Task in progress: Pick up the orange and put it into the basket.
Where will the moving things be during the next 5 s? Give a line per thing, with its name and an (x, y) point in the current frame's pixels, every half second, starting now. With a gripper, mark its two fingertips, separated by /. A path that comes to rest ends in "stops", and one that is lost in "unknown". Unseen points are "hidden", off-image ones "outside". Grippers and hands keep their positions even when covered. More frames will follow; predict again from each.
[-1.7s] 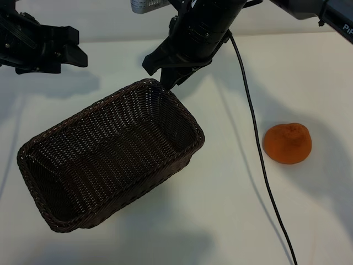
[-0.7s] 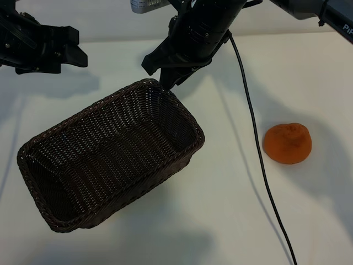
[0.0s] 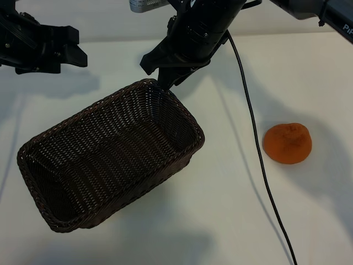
dark brown wicker basket: (110, 155) (110, 155) (110, 155) (111, 155) (111, 155) (112, 154) (116, 153) (121, 151) stops
robot's left gripper: (62, 66)/(87, 60) (50, 68)/(77, 62) (3, 122)/(34, 111) outside/(16, 171) outside/(15, 192) (2, 200)/(29, 181) (17, 195)/(43, 177) (18, 197)/(44, 179) (32, 188)/(55, 169) (28, 195)/(53, 176) (36, 195)/(60, 177)
robot's right gripper: (160, 87)/(170, 82) (155, 89)/(175, 80) stops

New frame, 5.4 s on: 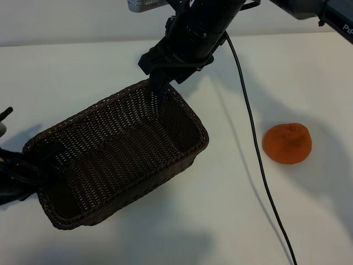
dark brown wicker basket: (116, 153) (121, 157) (143, 154) (140, 138) (137, 121) (139, 112) (145, 112) (151, 112) (153, 115) stops
robot's left gripper: (47, 185)/(53, 180) (51, 181)/(57, 177) (66, 163)/(72, 160) (46, 156)/(52, 154) (55, 119)/(61, 117) (85, 104)/(90, 102) (90, 109)/(95, 107) (91, 110)/(96, 108) (85, 118)/(107, 109) (64, 104)/(88, 96) (60, 92)/(84, 84)

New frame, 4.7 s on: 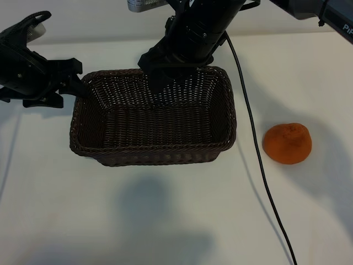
orange: (287, 144) (287, 144) (287, 144) (287, 144) (287, 144) (288, 144) (288, 146) (288, 147) (290, 117) (259, 85) (224, 89)
robot's left gripper: (64, 102)/(88, 94) (55, 84)/(80, 76) (55, 83)/(80, 74) (65, 74)/(88, 65) (77, 68)/(99, 60) (80, 67)/(102, 60) (81, 68)/(102, 61) (82, 71)/(103, 64) stops
robot's right gripper: (151, 89)/(172, 81) (153, 89)/(174, 80) (215, 35)/(238, 21) (272, 51)/(296, 41) (283, 115)/(305, 105) (278, 128)/(300, 120) (281, 139)/(302, 130) (289, 145)/(294, 143) (296, 124)/(301, 123) (272, 68)/(277, 66) (208, 75)/(212, 73)

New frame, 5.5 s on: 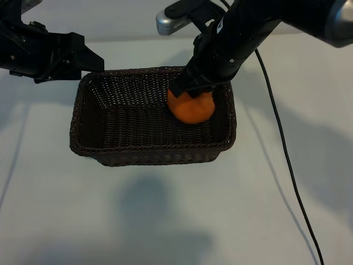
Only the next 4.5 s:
orange: (191, 102) (183, 116) (176, 131) (171, 135) stops
robot's right gripper: (190, 94)/(193, 91) (184, 104)/(188, 102) (171, 128)/(174, 125) (167, 133)/(173, 129) (158, 139)/(181, 123) (165, 110)/(188, 95) (184, 92)/(208, 77) (245, 70)/(271, 59) (227, 73)/(250, 65) (217, 75)/(238, 67)

